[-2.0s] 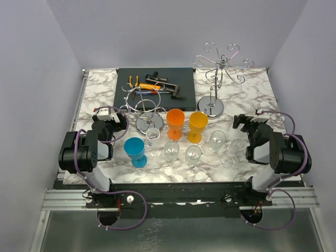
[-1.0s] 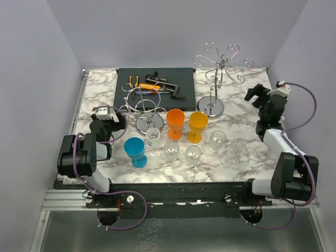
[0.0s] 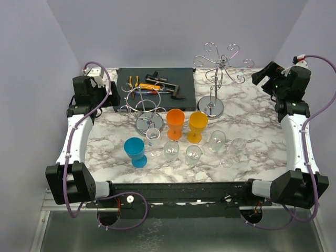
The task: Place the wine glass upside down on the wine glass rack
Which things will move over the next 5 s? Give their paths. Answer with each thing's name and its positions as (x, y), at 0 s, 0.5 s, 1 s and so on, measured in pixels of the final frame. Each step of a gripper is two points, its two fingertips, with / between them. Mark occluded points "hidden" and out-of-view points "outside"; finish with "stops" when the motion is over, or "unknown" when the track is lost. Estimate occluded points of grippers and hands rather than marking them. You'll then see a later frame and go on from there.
clear wine glass: (216, 141) (216, 141) (216, 141) (216, 141) (216, 141) (216, 138) (224, 129) (230, 104) (219, 89) (205, 81) (201, 78)
robot's left gripper: (102, 98)/(120, 97) (100, 85)/(119, 85) (105, 87)/(123, 86) (106, 87)/(124, 87) (108, 86)/(125, 86) (108, 85)/(125, 84) (125, 84)/(142, 88) (149, 84)/(164, 92) (171, 87)/(184, 99) (176, 88)/(188, 98) (181, 86)/(190, 93)
robot's right gripper: (253, 75)/(268, 84) (230, 105)/(245, 109) (224, 126)/(236, 129) (222, 133)/(230, 135) (220, 135)/(228, 137) (222, 137)/(224, 137) (231, 129)/(233, 129) (243, 105)/(244, 105) (224, 85)/(225, 85) (211, 76)/(212, 76) (206, 77)/(207, 77)

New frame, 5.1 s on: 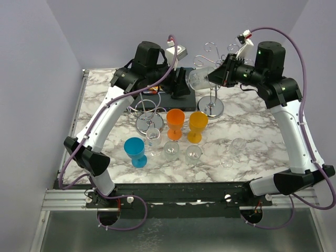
clear wine glass: (201, 78) (193, 80) (184, 91) (180, 96) (178, 98) (178, 94) (178, 93) (177, 91) (183, 86) (209, 58) (242, 48)
robot's left gripper: (183, 86)/(190, 92) (183, 86)/(183, 86) (173, 85)/(174, 86) (166, 92)/(167, 94) (171, 82)/(172, 84) (173, 77)/(173, 79) (174, 76)/(174, 79) (172, 74)/(172, 77) (169, 60)/(174, 82) (159, 55)/(174, 78) (160, 72)/(175, 91)
robot's right gripper: (205, 78)/(206, 78) (200, 83)/(201, 83) (195, 92)/(201, 91) (195, 88)/(204, 83) (180, 99)/(186, 90) (172, 109)/(176, 97) (169, 109)/(173, 98) (170, 105)/(174, 96) (176, 103)/(183, 93) (190, 69)/(204, 60) (239, 62)/(255, 61)

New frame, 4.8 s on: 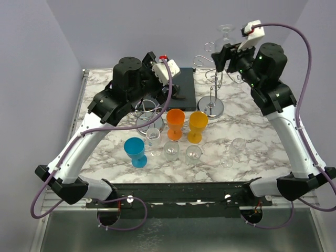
clear wine glass: (225, 41) (267, 60) (256, 82) (253, 82) (248, 81) (244, 82) (239, 83) (235, 83) (235, 86) (236, 88) (236, 88)
robot's left gripper: (160, 67)/(174, 88) (162, 76)/(176, 95) (166, 78)/(179, 97) (167, 81)/(180, 99) (169, 85)/(181, 103) (169, 85)/(181, 102) (169, 84)/(181, 102) (169, 85)/(181, 102) (181, 73)/(193, 89) (196, 70)/(209, 84) (199, 72)/(211, 85)
robot's right gripper: (215, 54)/(231, 49) (257, 69)/(273, 70) (247, 90)/(261, 90) (243, 88)/(257, 86) (239, 89)/(252, 85) (233, 89)/(245, 84) (230, 91)/(241, 85) (227, 93)/(237, 86) (226, 94)/(237, 87) stops

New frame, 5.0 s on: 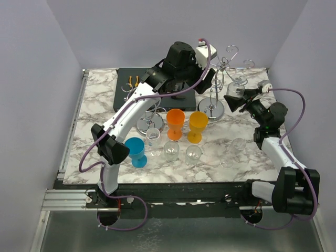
clear wine glass: (236, 88) (239, 87) (241, 87) (239, 87) (238, 88) (238, 88) (238, 88) (238, 88) (235, 91) (229, 93) (228, 93)
robot's left gripper: (199, 72)/(211, 85) (201, 68)/(213, 80) (201, 68)/(213, 79) (200, 68)/(213, 80) (195, 67)/(209, 82) (201, 73)/(215, 90) (204, 72)/(217, 89) (204, 70)/(216, 87) (202, 70)/(214, 86) (197, 65)/(209, 80) (195, 66)/(208, 81)
robot's right gripper: (227, 95)/(237, 89) (229, 94)/(240, 88) (231, 93)/(242, 90) (232, 91)/(249, 87) (240, 79)/(259, 72) (247, 44)/(264, 45) (245, 52)/(257, 54) (244, 59)/(251, 60) (247, 63)/(251, 64) (249, 72)/(254, 73) (254, 58)/(265, 61)

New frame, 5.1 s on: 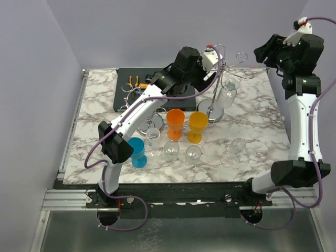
clear wine glass: (228, 93) (228, 93) (227, 94) (222, 95) (217, 98) (215, 100) (216, 98) (216, 98) (216, 98) (216, 98) (211, 99)
tall chrome wine glass rack: (219, 85) (219, 85) (219, 85) (219, 85) (221, 88) (224, 89) stops
robot's left gripper: (195, 67)/(207, 81) (192, 64)/(206, 79) (194, 65)/(206, 80) (193, 62)/(206, 76) (192, 61)/(204, 75) (194, 59)/(206, 73) (191, 59)/(205, 75) (184, 50)/(200, 67) (207, 48)/(223, 66) (221, 65)/(235, 80) (222, 61)/(234, 72)
robot's right gripper: (255, 50)/(267, 53) (241, 51)/(252, 55) (237, 52)/(243, 55) (240, 57)/(243, 59) (246, 64)/(249, 65) (253, 70)/(256, 71) (258, 60)/(268, 64) (250, 55)/(260, 58) (246, 63)/(254, 66) (246, 65)/(253, 67) (250, 68)/(253, 69)

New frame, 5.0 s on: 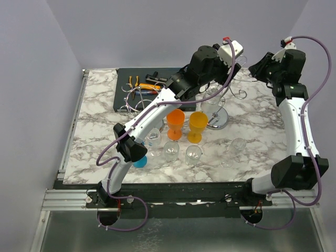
robot's left gripper: (222, 61)/(234, 72) (219, 63)/(231, 74) (218, 62)/(230, 74) (219, 62)/(231, 75) (212, 63)/(223, 75) (184, 58)/(195, 67) (191, 71)/(199, 79) (201, 68)/(209, 76) (200, 64)/(208, 73) (202, 61)/(210, 70) (194, 55)/(208, 70)
robot's right gripper: (250, 68)/(253, 69) (254, 74)/(257, 75) (258, 59)/(269, 63) (247, 60)/(256, 63) (249, 60)/(250, 61) (251, 61)/(252, 62) (252, 62)/(253, 62) (254, 64)/(255, 65) (259, 68)/(260, 69) (263, 71)/(265, 72) (261, 67)/(273, 72)

